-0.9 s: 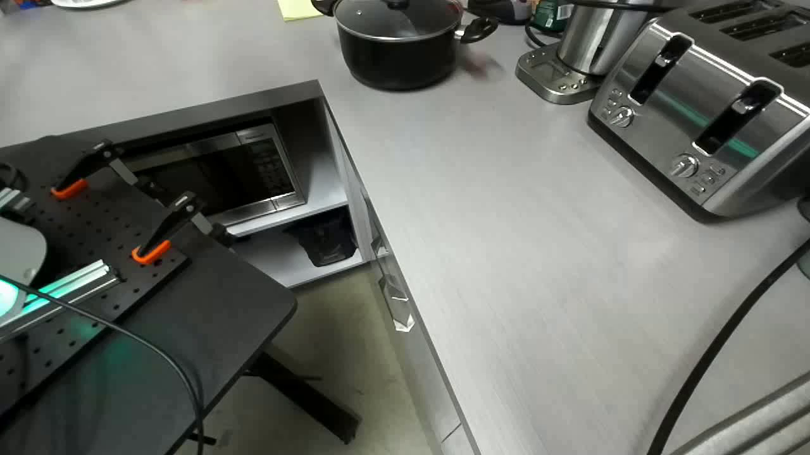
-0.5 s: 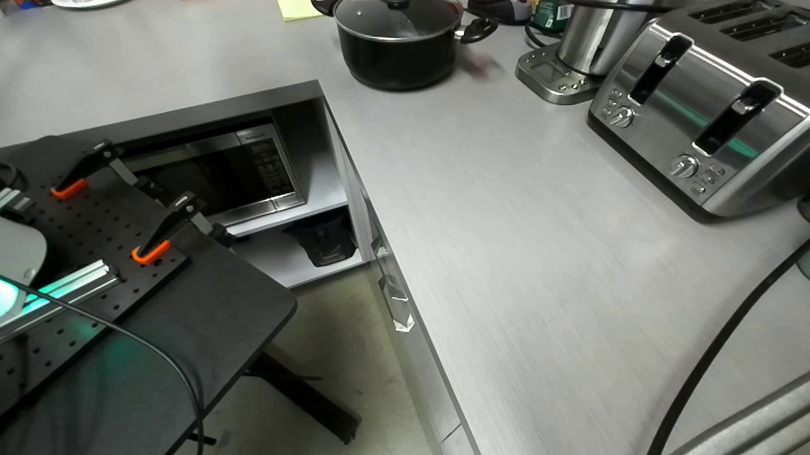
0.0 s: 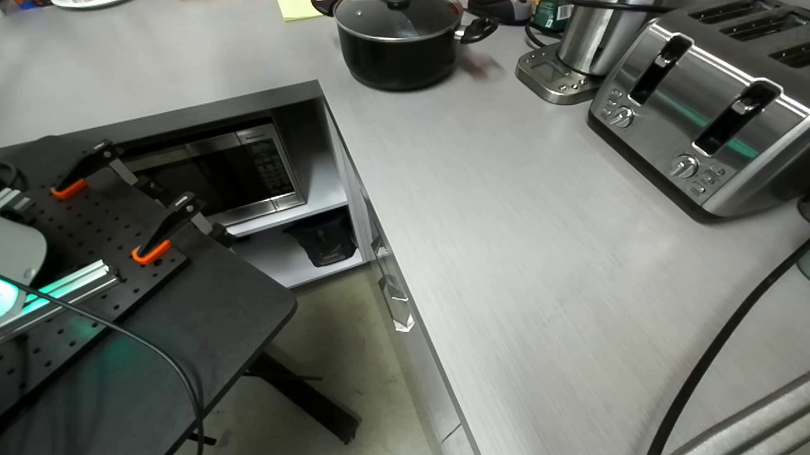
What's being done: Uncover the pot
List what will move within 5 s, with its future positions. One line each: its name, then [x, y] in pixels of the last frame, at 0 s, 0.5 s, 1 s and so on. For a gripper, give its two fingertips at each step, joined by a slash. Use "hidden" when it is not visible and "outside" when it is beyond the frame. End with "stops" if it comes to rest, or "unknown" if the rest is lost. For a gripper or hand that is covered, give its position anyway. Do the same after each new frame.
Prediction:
glass pot lid with black knob: [397, 15] [397, 15] [397, 15] [397, 15] [397, 15] [397, 15] [397, 15] [397, 15] [397, 14] [393, 7] [351, 0]

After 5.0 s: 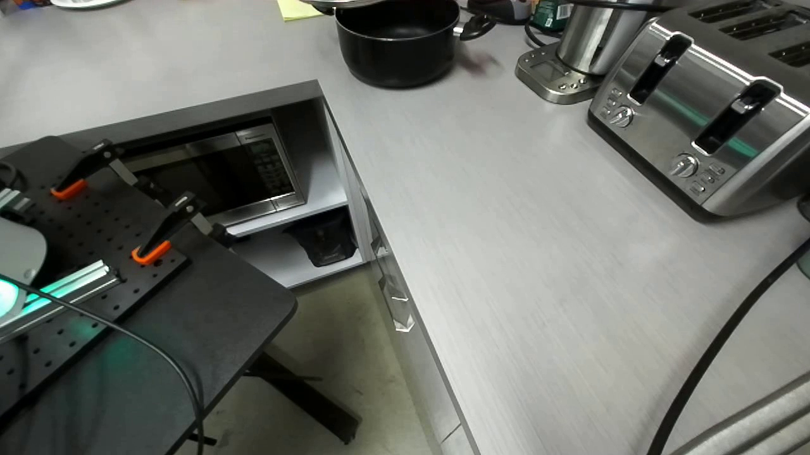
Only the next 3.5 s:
glass pot lid with black knob: [351, 0] [269, 0] [226, 1] [219, 19] [239, 40] [260, 42] [272, 39] [272, 39]
robot gripper: outside outside outside outside [221, 21]/[249, 17] [244, 25]/[269, 21] [256, 25]/[281, 21] [247, 29]/[282, 27]

